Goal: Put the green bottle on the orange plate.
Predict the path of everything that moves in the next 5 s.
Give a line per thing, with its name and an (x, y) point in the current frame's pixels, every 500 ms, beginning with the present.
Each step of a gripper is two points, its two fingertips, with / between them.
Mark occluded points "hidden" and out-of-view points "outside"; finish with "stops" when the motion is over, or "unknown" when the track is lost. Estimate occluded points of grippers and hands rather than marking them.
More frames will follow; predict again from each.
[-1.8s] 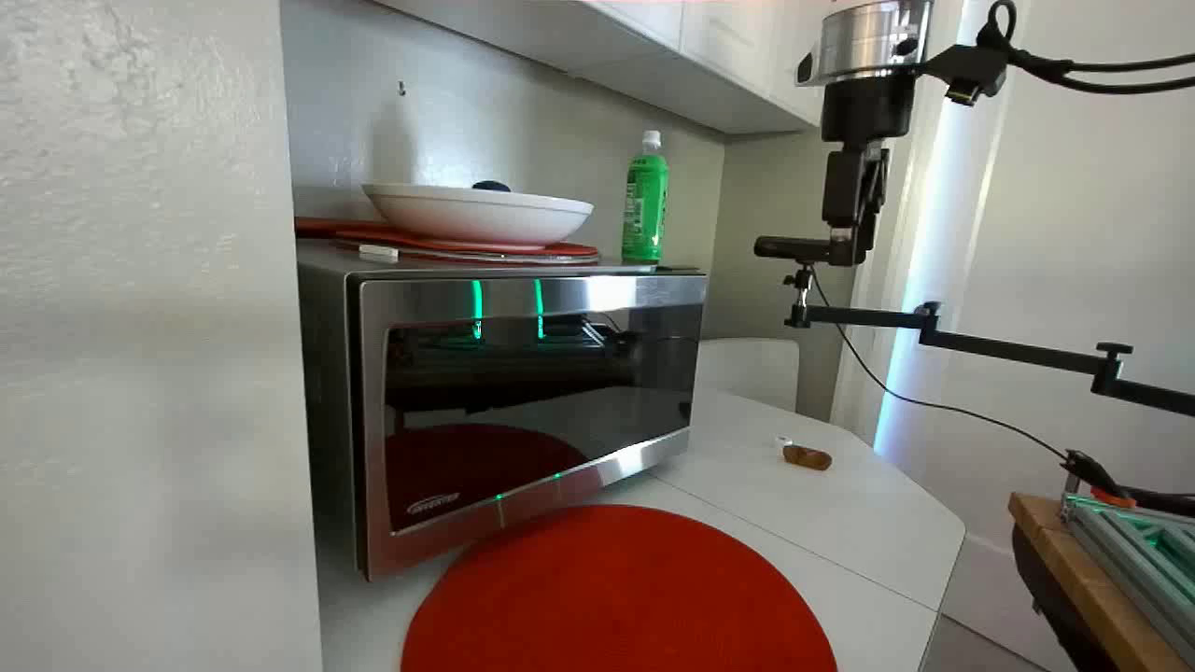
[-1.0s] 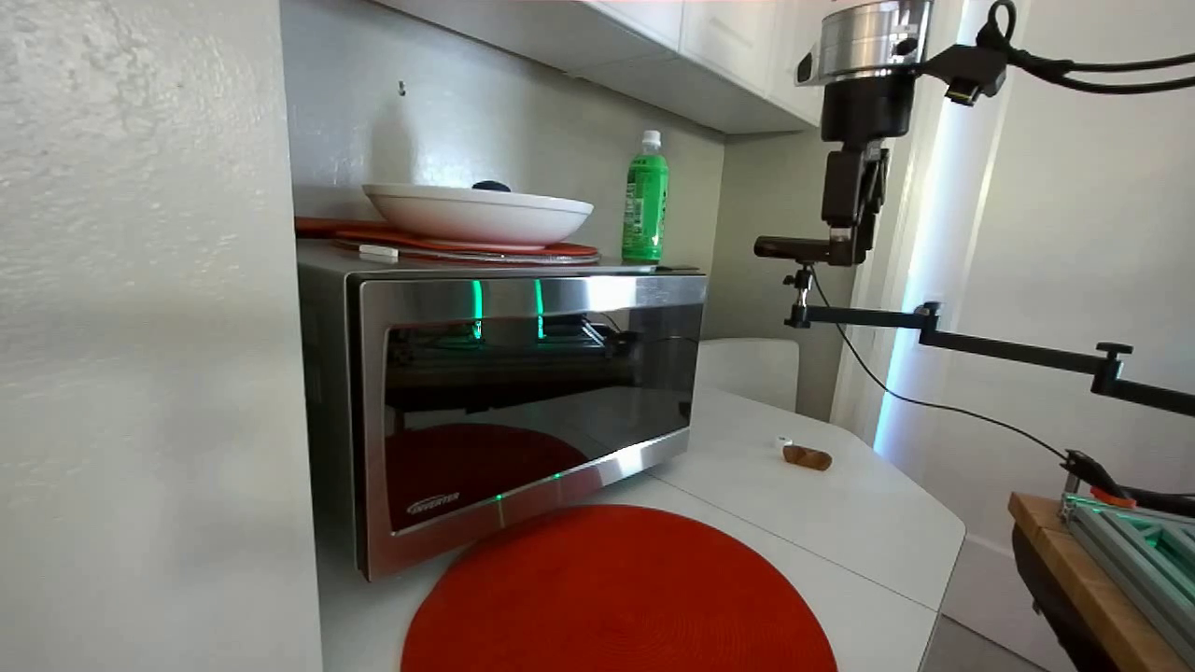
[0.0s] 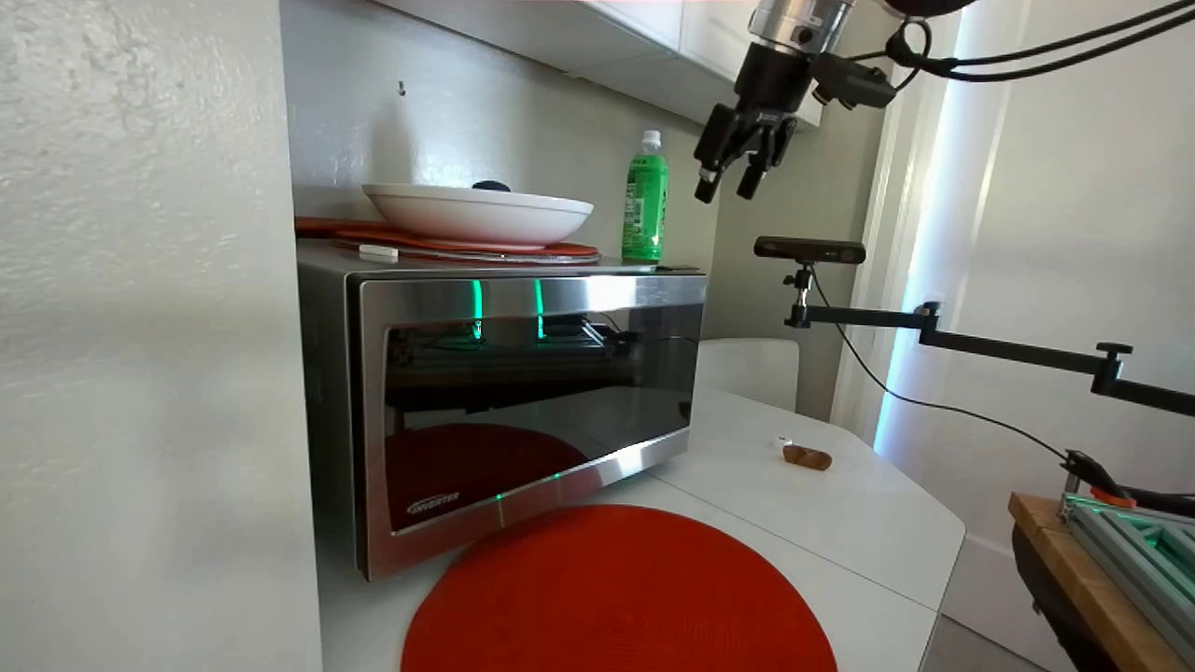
green bottle: (646, 202) (646, 202) (646, 202) (646, 202) (646, 202) (646, 202) (646, 202) (645, 202) (647, 195) (656, 162) (668, 144)
gripper: (742, 196)/(704, 201) (709, 148)/(665, 150) (703, 139)/(656, 138) (690, 132)/(643, 128) (676, 137)/(629, 131) (671, 135)/(625, 130) (662, 139)/(630, 136) (656, 141)/(637, 139) (655, 140)/(639, 138) (669, 95)/(652, 93) (670, 62)/(652, 57)

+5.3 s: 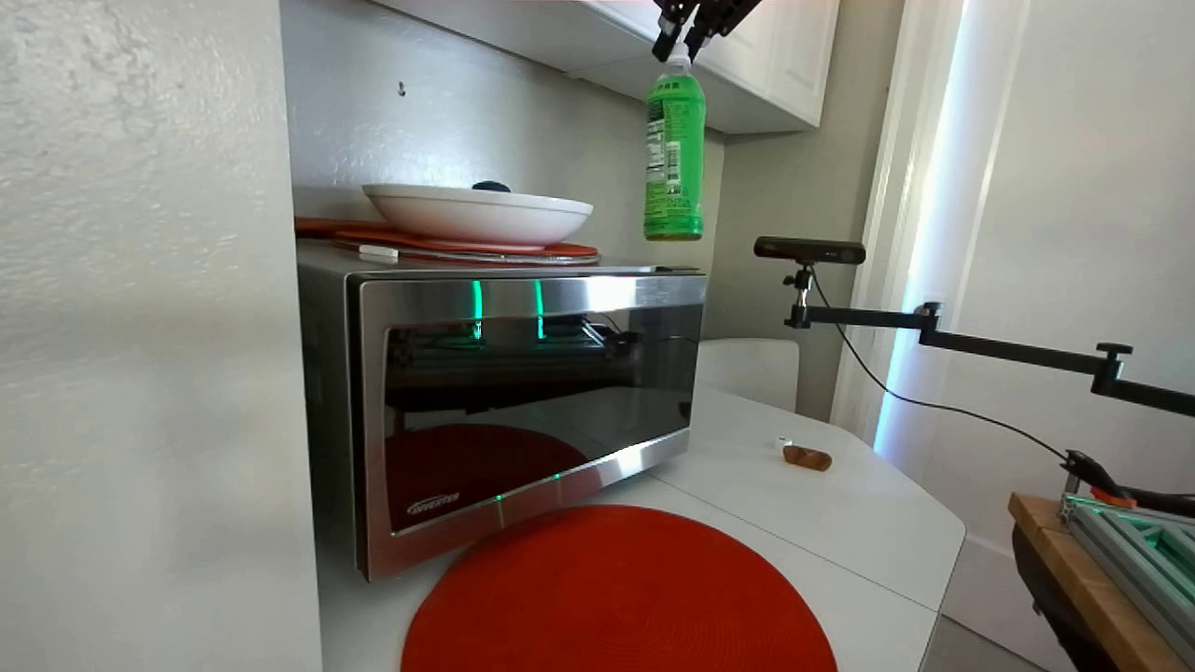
green bottle: (674, 149) (678, 204) (674, 263) (691, 327) (667, 327) (667, 386) (669, 440) (669, 483) (665, 513) (654, 521) (654, 523)
gripper: (679, 63)/(660, 57) (682, 97)/(664, 88) (684, 144)/(669, 136) (703, 207)/(693, 202) (686, 202)/(678, 199) (677, 256)/(670, 260) (675, 314)/(667, 322) (674, 365)/(665, 376) (667, 393)/(655, 404) (660, 404)/(645, 414) (673, 408)/(641, 430)

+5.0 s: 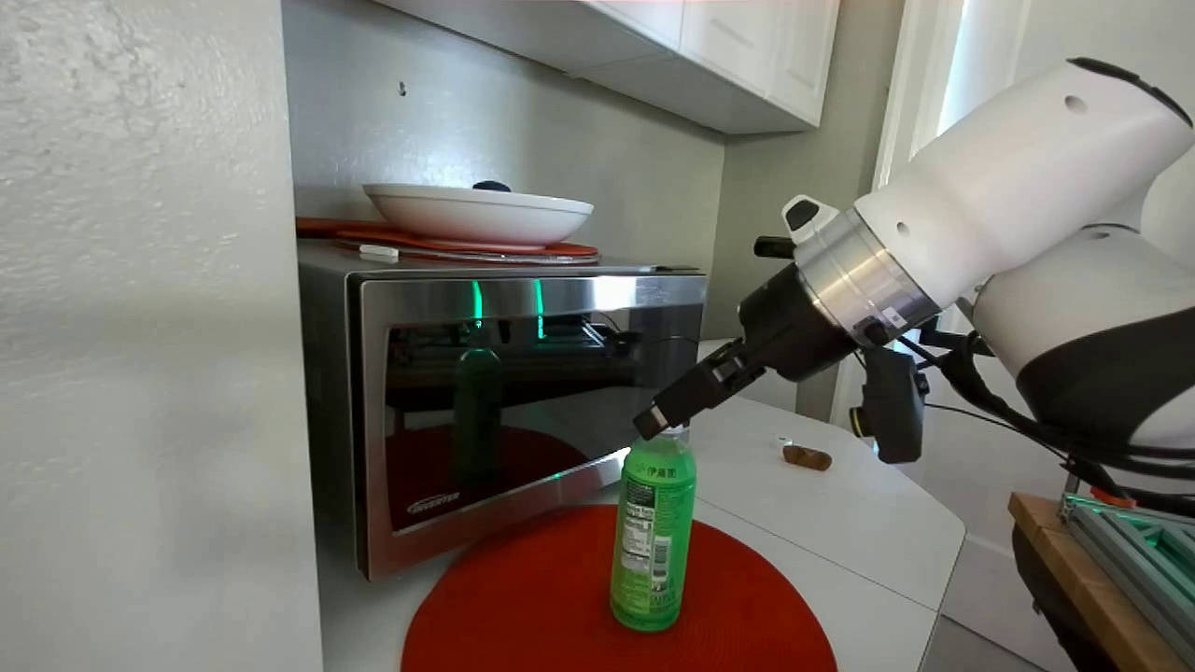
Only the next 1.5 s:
gripper: (673, 408)/(641, 430) (683, 357)/(646, 390) (689, 290)/(655, 315) (714, 255)/(680, 275)

